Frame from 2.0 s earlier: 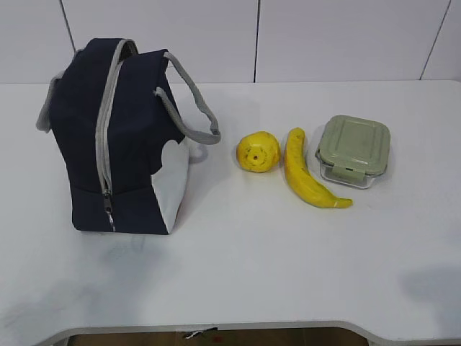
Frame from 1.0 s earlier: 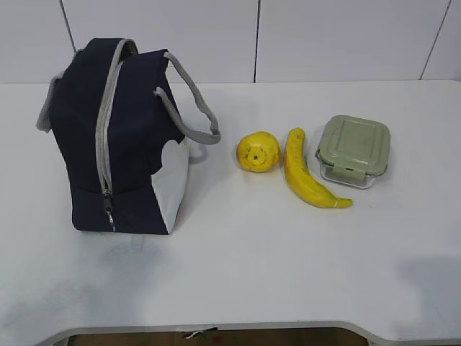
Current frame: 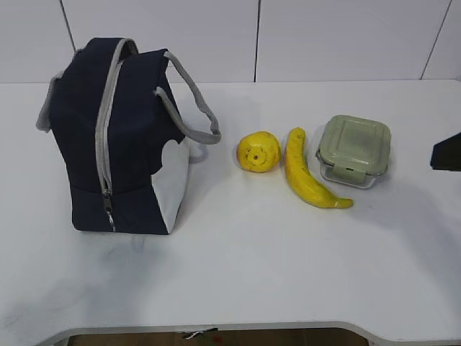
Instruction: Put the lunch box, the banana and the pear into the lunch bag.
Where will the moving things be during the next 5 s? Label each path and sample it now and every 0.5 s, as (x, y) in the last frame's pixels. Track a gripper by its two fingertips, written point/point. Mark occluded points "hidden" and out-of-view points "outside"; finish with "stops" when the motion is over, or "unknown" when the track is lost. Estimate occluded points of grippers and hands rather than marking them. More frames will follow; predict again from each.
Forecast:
robot's right gripper: (431, 159)/outside (383, 137)/(418, 158) (425, 125)/(445, 146) (411, 117)/(420, 138) (412, 118)/(421, 140) (411, 107)/(426, 134) (395, 127)/(406, 155) (373, 138)/(384, 164) (371, 136)/(383, 162) (365, 138)/(377, 163) (366, 139)/(375, 158)

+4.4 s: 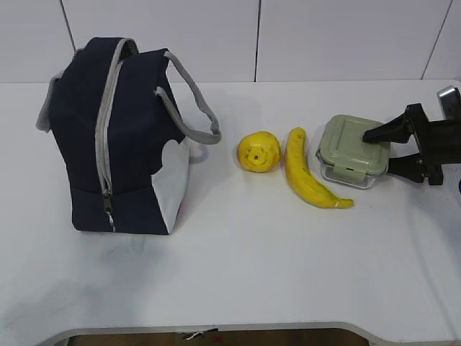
green-lidded lunch box: (354, 151) (352, 152) (350, 153) (349, 154) (320, 107) (290, 57) (232, 37) (183, 37) (162, 30) (136, 51) (141, 82)
robot's left gripper: outside outside outside outside outside outside outside (27, 74)/(52, 66) (61, 76)/(78, 71) (65, 73)/(66, 73) (74, 63)/(75, 63)
robot's right gripper: (365, 138)/(377, 163) (366, 139)/(375, 159) (366, 139)/(375, 157) (364, 141)/(372, 157) (371, 104)/(378, 120) (335, 34)/(343, 52) (242, 6)/(252, 26) (197, 14)/(211, 33) outside/(202, 17) (158, 41)/(175, 60) (191, 85)/(210, 93)

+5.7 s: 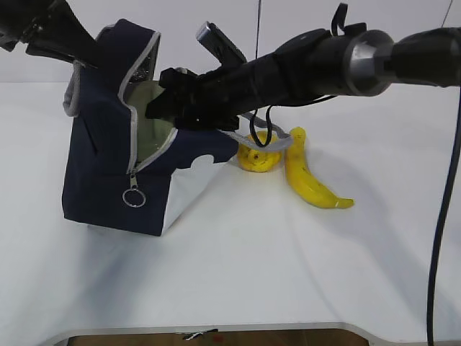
green-lidded lunch box: (148, 125) (146, 135) (144, 145) (141, 154) (136, 161) (131, 162) (128, 164) (127, 164) (127, 164) (127, 164) (130, 163)
yellow banana: (309, 175) (309, 175) (309, 175) (309, 175) (309, 175) (309, 175) (309, 175) (309, 175) (310, 175) (314, 167) (290, 125)
robot's left gripper: (102, 62)/(103, 62) (107, 72)/(107, 71) (107, 75)/(108, 75) (105, 77)/(106, 77) (104, 78)/(104, 78) (99, 82)/(100, 82) (95, 87)/(96, 87) stops
robot's right gripper: (152, 110)/(171, 121) (150, 121)/(168, 132) (146, 125)/(165, 138) (163, 123)/(182, 131) (198, 85)/(219, 87) (260, 75)/(286, 72) (286, 140)/(311, 133) (286, 161)/(309, 154) (287, 177)/(310, 169) (295, 174)/(311, 169) (292, 117)/(311, 112)

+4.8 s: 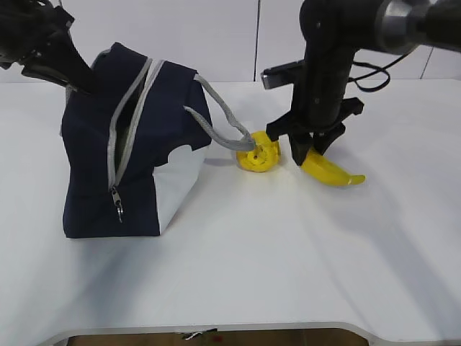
navy and white lunch bag: (129, 143) (135, 140) (145, 135) (148, 133) (147, 133) (138, 137) (123, 137) (120, 137) stops
green-lidded lunch box: (127, 164) (136, 162) (146, 159) (149, 159) (148, 159) (138, 162) hidden hidden hidden hidden hidden
yellow banana: (320, 156) (244, 79) (198, 94) (177, 112) (161, 119) (143, 118) (124, 125) (120, 128) stops
robot's left gripper: (95, 88)/(96, 87) (103, 81)/(104, 80) (122, 59)/(122, 58) (123, 56)/(123, 56) (122, 56)/(123, 55) (106, 68)/(107, 68) (60, 78)/(61, 78) stops
robot's right gripper: (298, 155)/(314, 149) (239, 66)/(258, 70) (182, 75)/(199, 85) (156, 94)/(170, 106) (147, 101)/(169, 114) (154, 76)/(184, 90) (242, 44)/(276, 40) (254, 109)/(285, 102) (252, 136)/(281, 128) (249, 134)/(277, 125) (246, 145)/(274, 137)

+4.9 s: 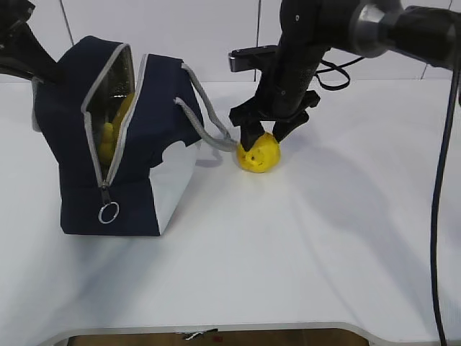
navy and white lunch bag: (120, 137) (120, 137) (120, 137) (120, 137) (122, 136) (125, 136) (128, 136) (129, 136) (129, 136) (147, 133) (174, 129)
yellow banana: (120, 128) (120, 128) (120, 128) (120, 128) (120, 128) (122, 132) (125, 131) (127, 129) (127, 128) (143, 128) (168, 127)
round yellow pear: (259, 151) (257, 133) (256, 115) (242, 85) (163, 52) (129, 74) (144, 104) (152, 112) (152, 112) hidden hidden
robot's left gripper: (58, 79)/(59, 78) (58, 79)/(59, 78) (58, 79)/(59, 78) (58, 79)/(59, 78) (65, 71)/(66, 71) (70, 65)/(71, 65) (70, 65)/(71, 64) (71, 64)/(71, 64) (70, 65)/(71, 64) (70, 65)/(71, 65) (85, 66)/(86, 66)
robot's right gripper: (247, 144)/(275, 136) (247, 146)/(270, 140) (247, 134)/(269, 128) (242, 69)/(267, 65) (146, 3)/(170, 20) (136, 56)/(156, 69) (129, 59)/(157, 78) (166, 30)/(200, 40) (189, 80)/(221, 85) (186, 96)/(211, 101) (205, 99)/(206, 99)

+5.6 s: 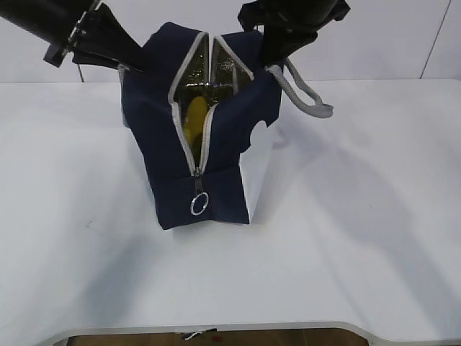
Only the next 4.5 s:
navy and white lunch bag: (204, 124) (211, 135) (218, 141) stops
yellow banana: (195, 127) (201, 126) (205, 124) hidden hidden hidden hidden hidden hidden hidden
round yellow pear: hidden (245, 138) (252, 144) (254, 146) (254, 146) (255, 147) (256, 148) stops
robot's left gripper: (147, 66)/(147, 66) (167, 78)/(168, 77) (157, 85)/(172, 70) (99, 56)/(115, 50) outside outside outside stops
robot's right gripper: (264, 63)/(265, 62) (265, 69)/(268, 68) (248, 61)/(281, 57) (261, 6)/(299, 7) (284, 12)/(324, 13) (293, 65)/(332, 58) (288, 184)/(319, 156) (292, 221)/(320, 189) (228, 245)/(259, 212) (215, 244)/(249, 222)

